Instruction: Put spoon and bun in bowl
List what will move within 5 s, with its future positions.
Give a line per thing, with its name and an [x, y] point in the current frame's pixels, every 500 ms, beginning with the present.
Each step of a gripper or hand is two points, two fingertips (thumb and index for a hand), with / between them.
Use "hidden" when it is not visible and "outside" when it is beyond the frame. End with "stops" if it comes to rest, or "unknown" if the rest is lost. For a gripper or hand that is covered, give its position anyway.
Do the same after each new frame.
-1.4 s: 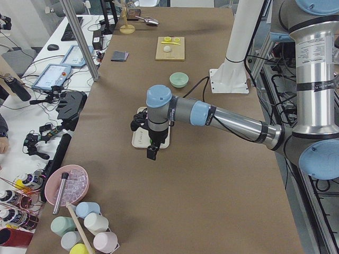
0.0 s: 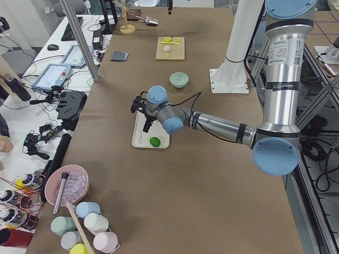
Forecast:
white spoon: hidden hidden [162, 117] [162, 117] [162, 117] [162, 116] [161, 101] [163, 87] [170, 82] [177, 77] [175, 80]
human hand on the right: [9, 146]/[8, 151] [6, 146]/[4, 151] [4, 146]/[1, 150] [4, 146]/[1, 150] [5, 145]/[2, 150] [6, 145]/[4, 149] [4, 146]/[2, 151] stops
robot's left gripper: [146, 131]/[152, 118] [153, 119]/[157, 107] [157, 119]/[160, 109] [159, 119]/[161, 112] [159, 118]/[161, 113] [159, 117]/[160, 114] [158, 105]/[159, 102] [162, 87]/[163, 85] [174, 79]/[174, 76] [177, 78]/[177, 75] [173, 82]/[174, 71]
robot's right gripper: [171, 15]/[170, 11] [169, 27]/[170, 22] [169, 29]/[170, 25] stops

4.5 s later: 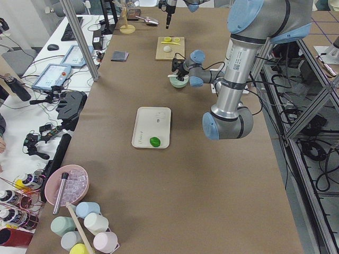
round white bun: [167, 49] [167, 49] [167, 49] [167, 49] [167, 49] [167, 49] [167, 50] [171, 60] [175, 69] [179, 79] [181, 82]
human hand on the right: [3, 148]/[1, 152] [3, 148]/[1, 152] [8, 147]/[4, 152] [12, 147]/[7, 151] stops
robot's left gripper: [177, 78]/[177, 75] [173, 82]/[174, 71] [152, 107]/[157, 96] [143, 130]/[151, 118] [142, 133]/[150, 120] stops
robot's right gripper: [168, 29]/[169, 25] [167, 30]/[168, 25] [166, 34]/[167, 29] [167, 44]/[167, 38] [168, 50]/[168, 44] [170, 52]/[170, 49] [168, 53]/[169, 51] [171, 62]/[172, 61] [177, 71]/[177, 70] [180, 76]/[180, 73] [175, 70]/[177, 64]

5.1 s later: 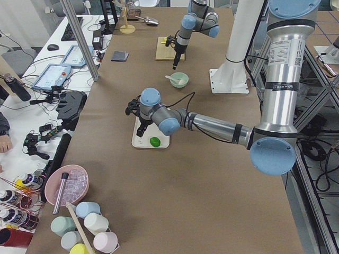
human hand on the right: [11, 147]/[6, 152] [10, 147]/[6, 152] [9, 147]/[6, 152] [9, 148]/[5, 152] [9, 148]/[5, 152] [10, 148]/[4, 152] outside outside outside outside [4, 136]/[1, 139]
robot's left gripper: [141, 136]/[149, 123] [146, 151]/[154, 138] [150, 170]/[157, 154] [154, 173]/[160, 155] [155, 174]/[161, 156] [156, 175]/[161, 156] [155, 173]/[161, 155] [155, 171]/[161, 153] stops
robot's right gripper: [174, 69]/[176, 63] [162, 51]/[164, 45] [157, 32]/[156, 26] [163, 13]/[161, 7] [174, 1]/outside outside outside outside outside stops

